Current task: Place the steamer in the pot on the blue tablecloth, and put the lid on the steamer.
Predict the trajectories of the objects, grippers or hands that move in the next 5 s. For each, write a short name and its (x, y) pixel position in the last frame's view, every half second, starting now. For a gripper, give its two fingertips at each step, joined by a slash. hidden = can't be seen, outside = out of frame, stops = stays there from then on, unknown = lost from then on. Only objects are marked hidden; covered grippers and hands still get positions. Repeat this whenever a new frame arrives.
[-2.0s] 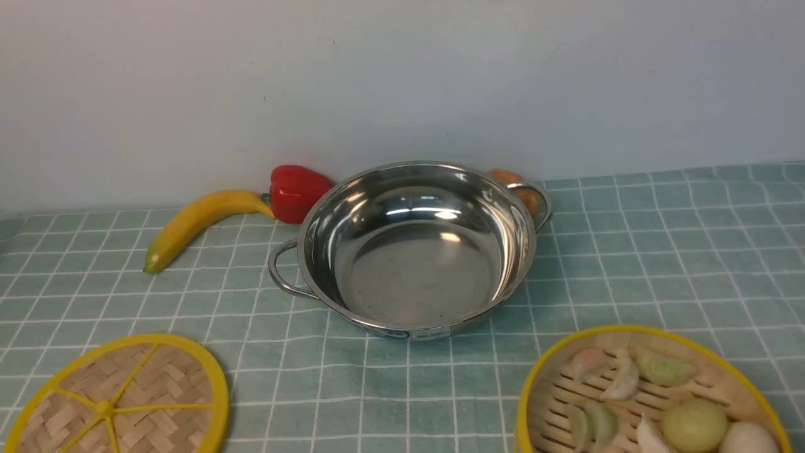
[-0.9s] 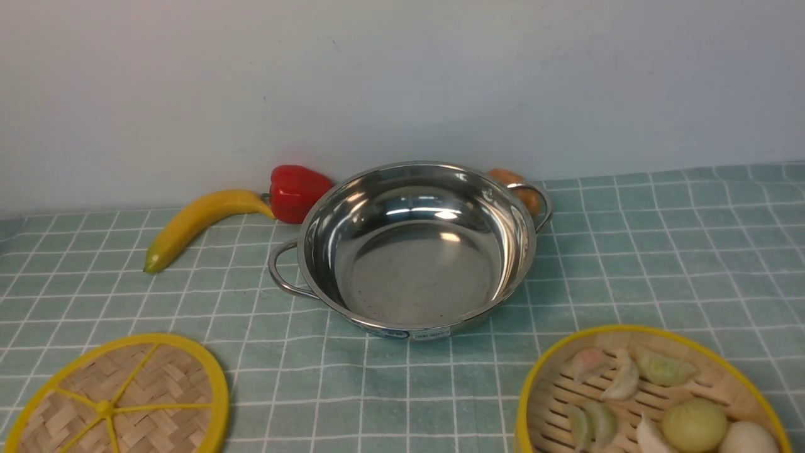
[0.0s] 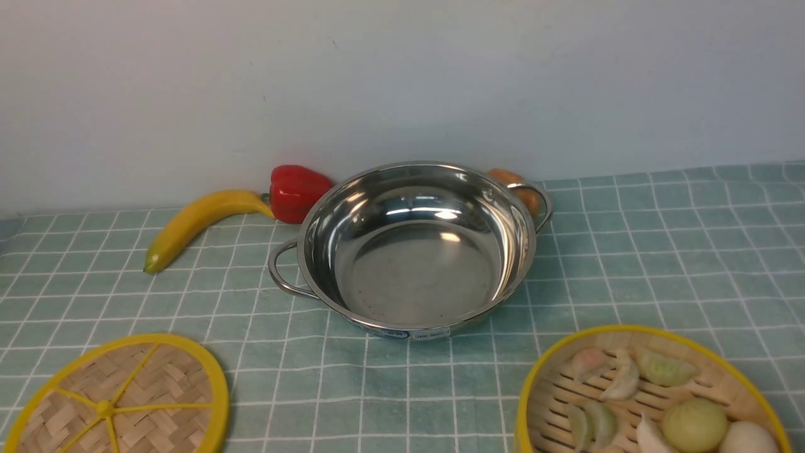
robot's right gripper: outside outside outside outside outside outside outside outside (734, 429)/(749, 403) outside outside

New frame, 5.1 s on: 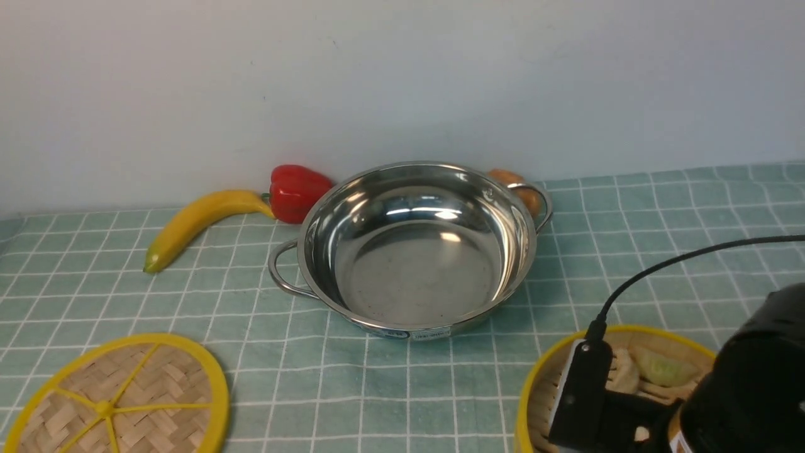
bamboo steamer basket with food: (654, 420) (654, 420) (657, 420) (670, 411) (674, 362) (614, 247) (496, 203) (416, 186) (420, 217) (419, 238) (415, 248)
robot's right gripper: outside outside outside outside (644, 450)/(650, 440) (573, 325)/(578, 315) (472, 280)/(475, 270) (410, 263)/(411, 254) (413, 296)/(413, 288) (410, 315)/(411, 307) (410, 320)/(411, 311)

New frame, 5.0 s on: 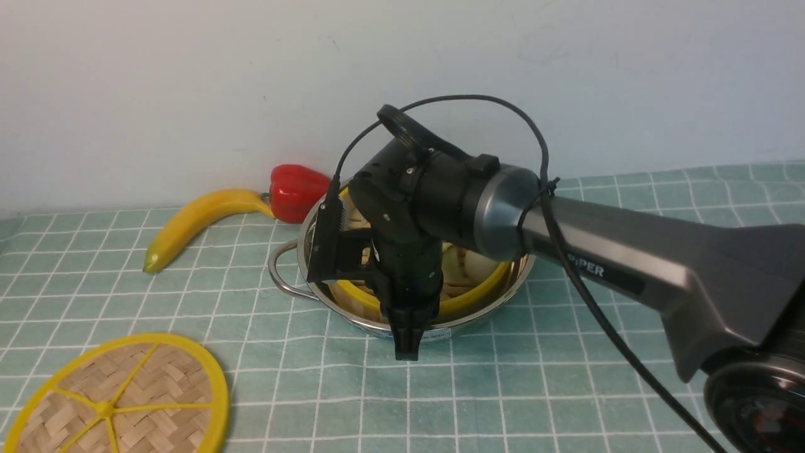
robot's right gripper: (410, 320)/(411, 311) (389, 293)/(394, 259) (367, 264)/(375, 238) (358, 290)/(367, 264) (371, 301)/(376, 286) (380, 301)/(383, 290) (375, 302)/(382, 281) (364, 289)/(377, 256) (363, 136)/(364, 134) (346, 92)/(346, 92) (461, 115)/(463, 114)

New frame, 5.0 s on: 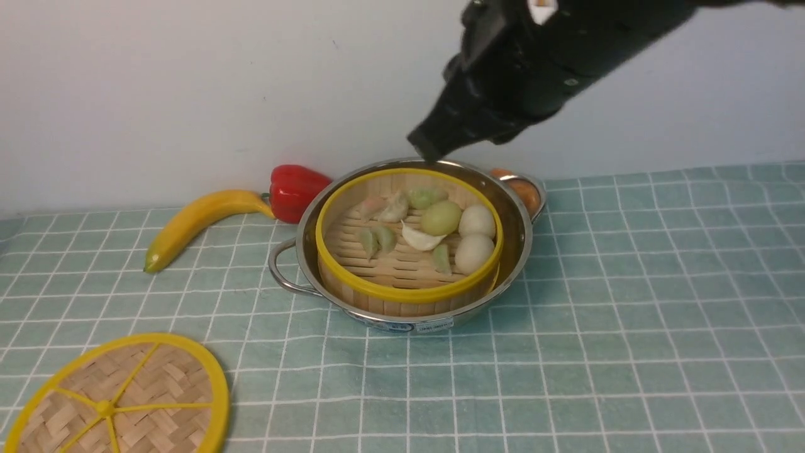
robot's left gripper: outside outside outside outside outside outside/(64, 449) (13, 434)/(59, 415) outside (8, 359)/(63, 349) outside/(22, 425) (17, 415)/(73, 409)
robot's right gripper: (461, 115)/(463, 114) outside outside outside stops

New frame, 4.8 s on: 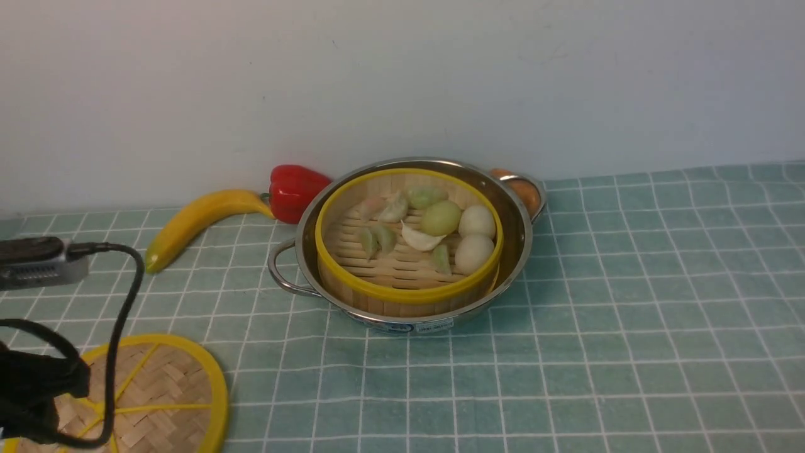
woven lid with yellow rim: (116, 416) (116, 416) (116, 416) (116, 416) (114, 418) (100, 405) (131, 275) (279, 182) (385, 203) (398, 195) (405, 205)
robot's left gripper: outside/(36, 426) (53, 384)/(103, 379) (58, 402)/(107, 392) (78, 392)/(123, 382) (88, 408)/(116, 402) (91, 407)/(105, 405) (84, 250)/(98, 250) (260, 148)/(270, 155) (375, 169)/(382, 178) (394, 164)/(400, 174) (399, 174)/(404, 183)

